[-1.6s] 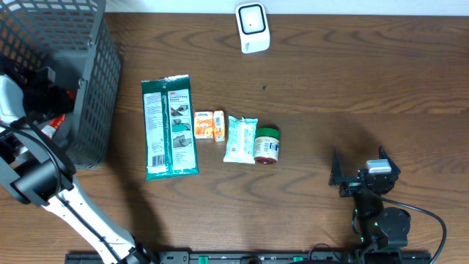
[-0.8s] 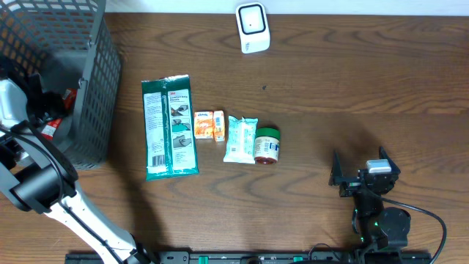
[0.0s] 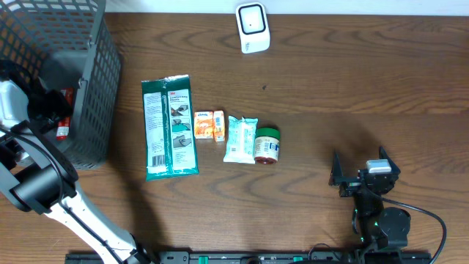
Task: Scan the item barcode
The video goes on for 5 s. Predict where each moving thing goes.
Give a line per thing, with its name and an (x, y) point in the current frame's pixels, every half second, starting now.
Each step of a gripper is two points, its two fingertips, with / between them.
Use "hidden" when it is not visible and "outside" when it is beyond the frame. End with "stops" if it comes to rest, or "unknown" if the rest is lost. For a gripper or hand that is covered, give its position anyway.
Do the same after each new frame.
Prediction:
red and white stick packet: (64, 114) (65, 113) (54, 108) (22, 94) (93, 110) (164, 125) (179, 136) (180, 140) stops
left gripper: (44, 85)/(69, 111) (52, 92)/(70, 111) (48, 95)/(59, 107) (19, 86)/(28, 93) (89, 105)/(100, 110) (160, 124)/(172, 127) (175, 130)/(188, 133) (164, 105)/(174, 120) (139, 86)/(148, 110) (135, 84)/(145, 107) (129, 60)/(136, 87)

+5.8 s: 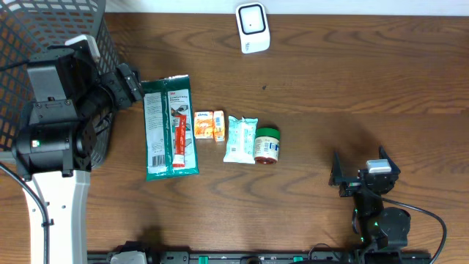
right gripper: (336, 151)/(381, 147) (336, 151)/(381, 147) (336, 151)/(381, 147) (334, 152)/(378, 149) (330, 152)/(372, 151) (337, 143)/(381, 140) (346, 129)/(391, 126) (343, 118)/(382, 117) (296, 117)/(339, 120) (262, 124)/(304, 127) (253, 132)/(296, 134)

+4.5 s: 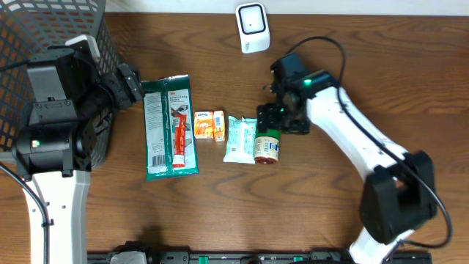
small jar with green lid: (267, 145) (267, 145) (267, 145) (267, 145) (270, 144) hidden hidden hidden hidden hidden (282, 123)
right gripper: (260, 125)/(302, 128) (253, 133)/(295, 135) (251, 132)/(295, 135) (254, 133)/(286, 136) (259, 131)/(287, 134) (259, 119)/(288, 119) (260, 106)/(288, 104) (260, 107)/(289, 102) (259, 120)/(295, 111) (260, 113)/(302, 105) (265, 104)/(307, 99)

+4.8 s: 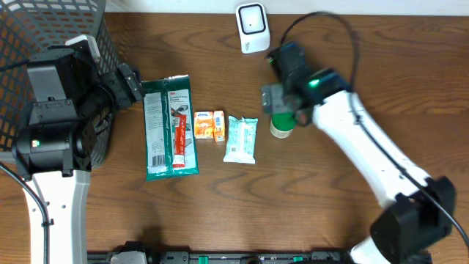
right gripper: (265, 101)/(308, 97) (264, 109)/(307, 103) (263, 116)/(306, 109) (262, 123)/(305, 114) (264, 126)/(305, 117) (266, 127)/(306, 118) (267, 128)/(305, 118) (267, 128)/(304, 118) stops

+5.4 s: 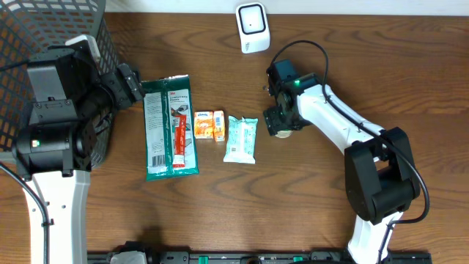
small jar with green lid: (282, 123) (282, 123) (284, 124) hidden hidden hidden hidden hidden hidden hidden (344, 43)
right gripper: (270, 128)/(300, 120) (270, 129)/(300, 121) (271, 128)/(300, 120) (270, 107)/(298, 100) (268, 58)/(298, 53) outside (240, 1)/(264, 0) (239, 10)/(263, 6) (243, 13)/(267, 9) (255, 10)/(277, 15) (306, 20)/(323, 37)

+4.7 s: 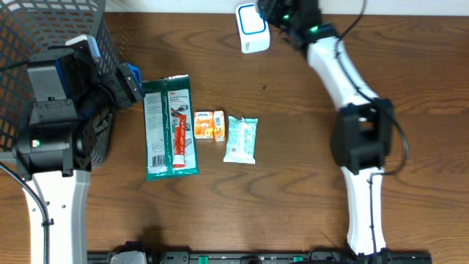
small jar with green lid: hidden (344, 43) (379, 94) (391, 110) (396, 116) stops
light teal wipes packet: (240, 139) (240, 139) (240, 139) (240, 139) (240, 139) (240, 139) (240, 139) (240, 139) (243, 139) (257, 137) (260, 137)
right gripper: (259, 9)/(281, 18) (337, 28)/(350, 50) (372, 78)/(393, 98) (379, 96)/(408, 117) (380, 92)/(417, 114) (342, 84)/(378, 98) (261, 108)/(286, 109) (237, 135)/(253, 134) (245, 135)/(257, 133) (269, 125)/(280, 125) (268, 122)/(288, 123)

